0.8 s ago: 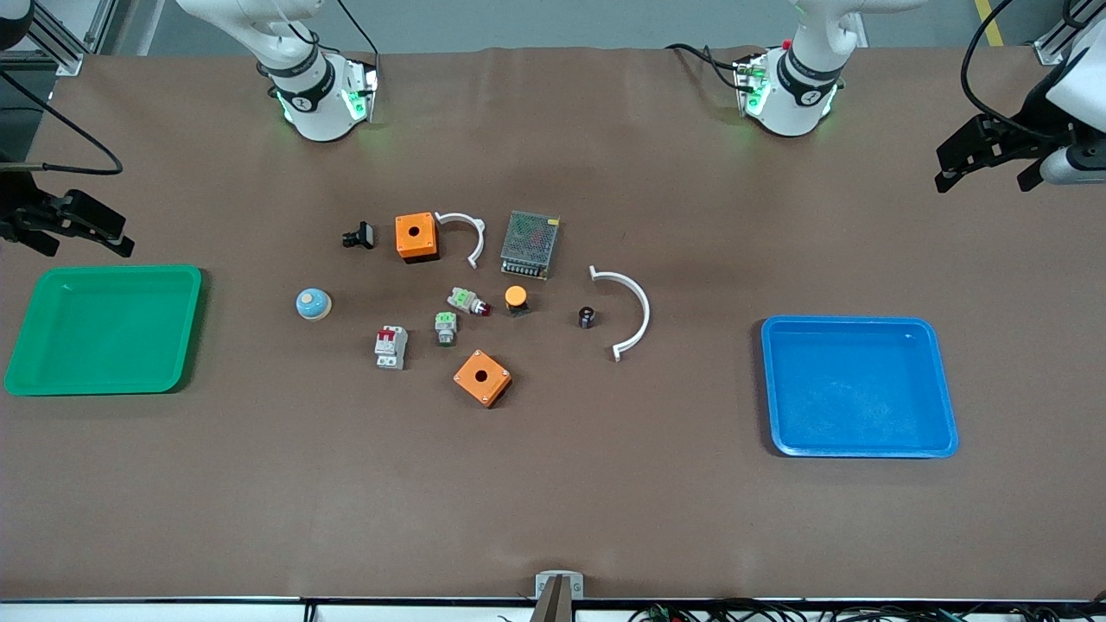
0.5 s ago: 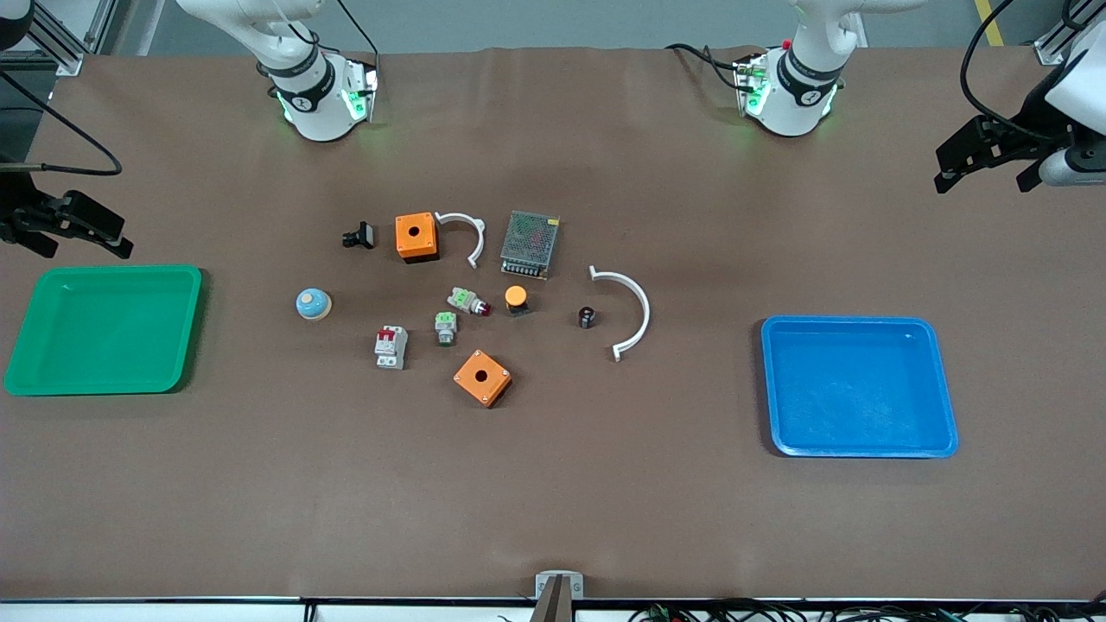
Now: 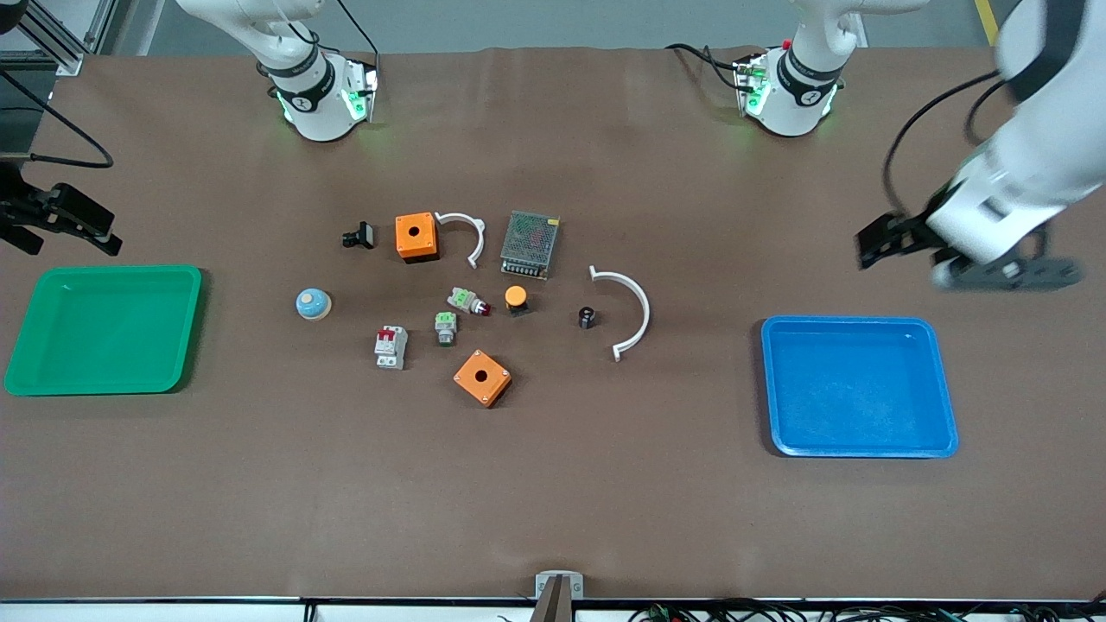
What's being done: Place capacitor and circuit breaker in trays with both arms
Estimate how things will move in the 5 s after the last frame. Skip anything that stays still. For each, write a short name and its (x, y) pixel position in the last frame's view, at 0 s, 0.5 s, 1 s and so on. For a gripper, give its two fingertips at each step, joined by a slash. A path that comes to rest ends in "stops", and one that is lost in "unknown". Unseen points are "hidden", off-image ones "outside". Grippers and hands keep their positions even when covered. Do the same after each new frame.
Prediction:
white and red circuit breaker: (391, 347) (391, 347) (391, 347) (391, 347) (391, 347) (391, 347) (391, 347) (362, 349) (298, 345) (137, 319) (78, 314)
small black capacitor: (586, 316) (586, 316) (586, 316) hidden hidden hidden hidden hidden (704, 365) (801, 373) (848, 377)
robot's left gripper: (868, 261)/(936, 261) (694, 326)/(748, 316) (600, 338)/(646, 322) (575, 331)/(611, 314) (575, 324)/(604, 311) (574, 318)/(595, 309) (580, 322)/(595, 316) (625, 361)/(642, 356) (712, 377)/(731, 374) (805, 381)/(825, 381) (864, 380)/(885, 381)
robot's right gripper: (43, 248)/(115, 249) (65, 256)/(136, 255) (239, 306)/(301, 301) (337, 345)/(389, 342) (345, 352)/(393, 350) (353, 356)/(399, 354) (361, 348)/(400, 346) (376, 347)/(395, 346) (291, 342)/(311, 344) (96, 319)/(119, 318) (46, 313)/(67, 313)

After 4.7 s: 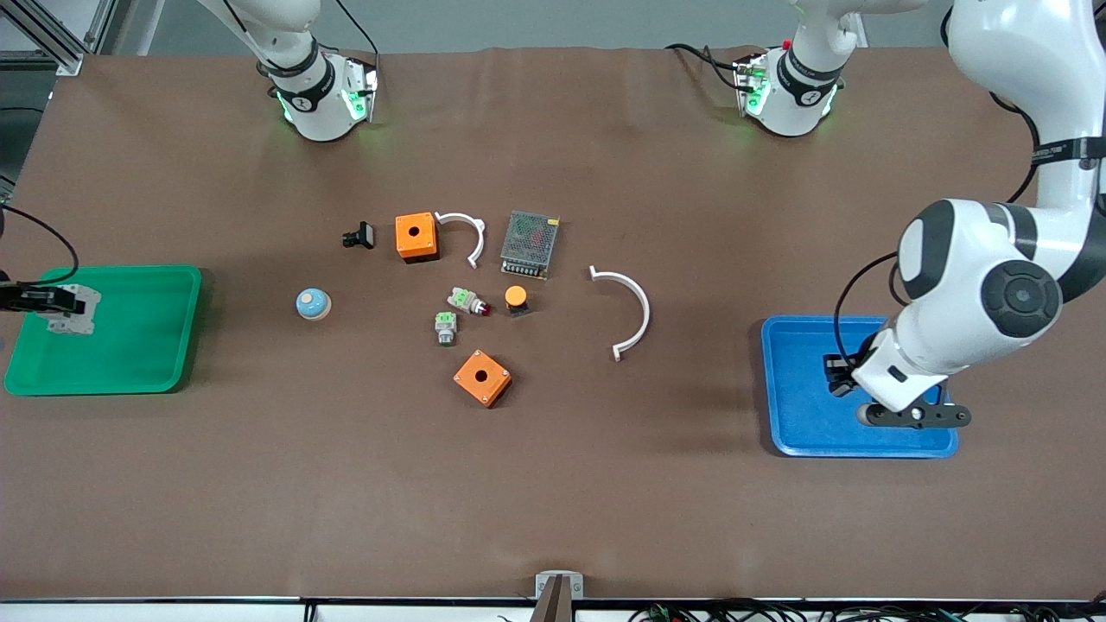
white and red circuit breaker: (73, 309) (82, 317) (92, 325) stops
small black capacitor: (840, 377) (853, 377) (866, 377) (873, 379) (869, 387) stops
robot's left gripper: (832, 381)/(853, 381) (875, 379)/(895, 380) (871, 383)/(889, 383) (867, 380)/(884, 380) (856, 384)/(897, 384) (910, 397)/(968, 397) (967, 354)/(1035, 352) (947, 287)/(1019, 286) (921, 247)/(994, 246) (901, 244)/(974, 246) (918, 249)/(990, 247)
robot's right gripper: (61, 308)/(83, 307) (56, 320)/(76, 320) (78, 325)/(97, 325) (79, 326)/(108, 327) (14, 318)/(65, 316) (14, 268)/(75, 267) (117, 239)/(178, 242) (109, 230)/(172, 234) (65, 224)/(131, 230) stops

